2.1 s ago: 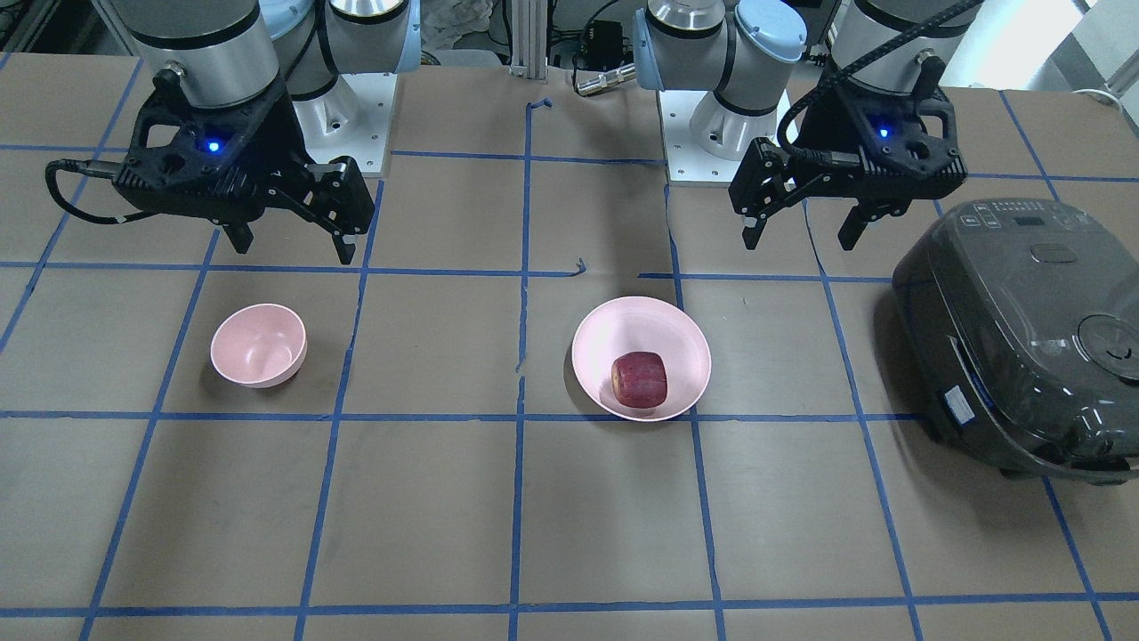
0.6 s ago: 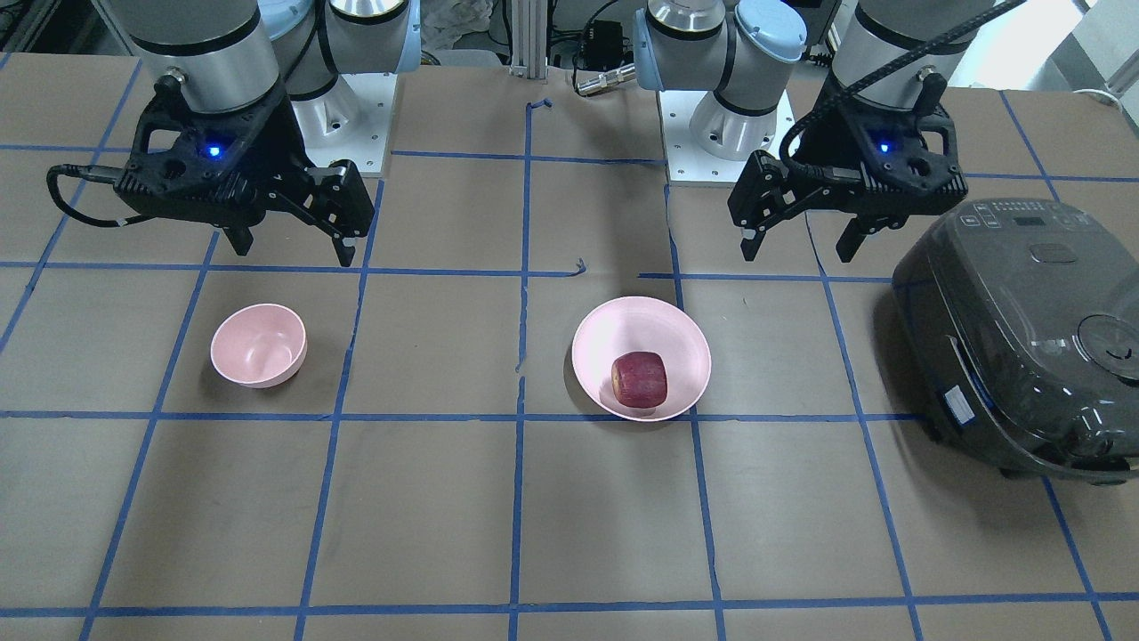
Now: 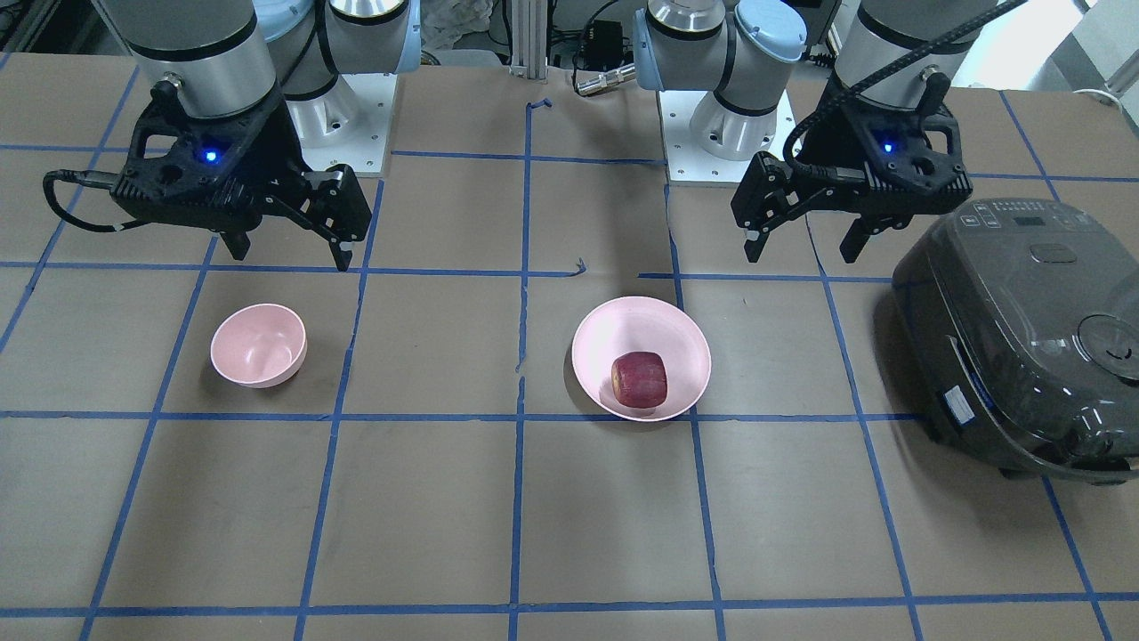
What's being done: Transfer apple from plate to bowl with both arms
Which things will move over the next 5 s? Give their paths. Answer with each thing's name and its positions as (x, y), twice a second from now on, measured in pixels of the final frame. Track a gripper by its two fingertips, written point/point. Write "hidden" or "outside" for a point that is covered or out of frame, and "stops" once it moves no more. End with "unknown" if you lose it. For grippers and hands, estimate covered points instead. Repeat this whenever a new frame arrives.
dark red apple: (639, 377) (639, 377) (639, 377) (639, 377) (639, 377) (639, 377) (642, 381) (643, 381) (633, 377) (593, 374) (527, 357)
small pink bowl: (258, 345) (258, 345) (258, 345) (257, 347) (254, 352) (251, 358) (339, 360) (410, 357) (431, 344) stops
robot's left gripper: (847, 251)/(760, 252) (850, 245)/(762, 246) (784, 281)/(705, 283) (715, 336)/(649, 342) (687, 358)/(623, 363) (679, 374)/(618, 379) (668, 378)/(624, 381) (676, 378)/(628, 381) (666, 371)/(618, 374) (632, 372)/(584, 376) (558, 348)/(510, 355)
robot's right gripper: (340, 263)/(247, 253) (277, 292)/(189, 279) (213, 333)/(134, 328) (252, 352)/(187, 348) (248, 361)/(201, 358) (226, 366)/(219, 366) (286, 377)/(282, 377) (384, 358)/(381, 358) (407, 349)/(387, 348) (384, 341)/(320, 334) (333, 239)/(244, 228)

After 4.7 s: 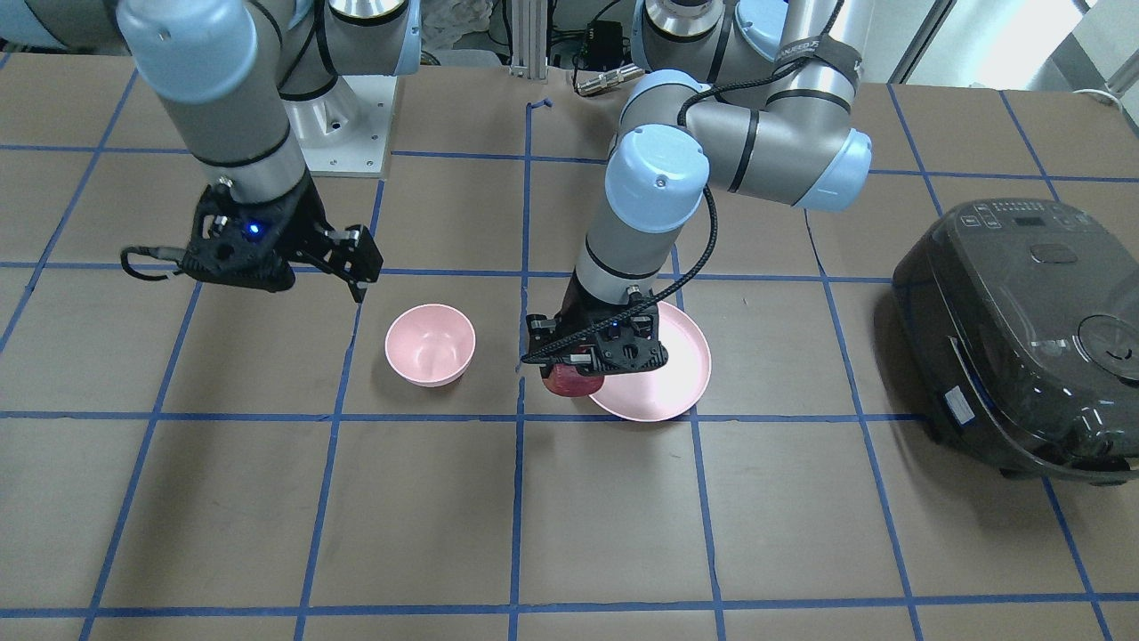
dark red apple: (573, 372) (493, 347) (460, 348) (428, 349) stops
robot's left gripper: (600, 363)/(551, 368) (512, 337)/(465, 345) (461, 332)/(415, 338) (459, 333)/(410, 337) (479, 338)/(412, 336) (607, 361)/(537, 356) (788, 287)/(705, 288) (841, 237)/(753, 241) stops
robot's right gripper: (358, 293)/(280, 284) (324, 220)/(231, 209) (321, 222)/(226, 211) stops

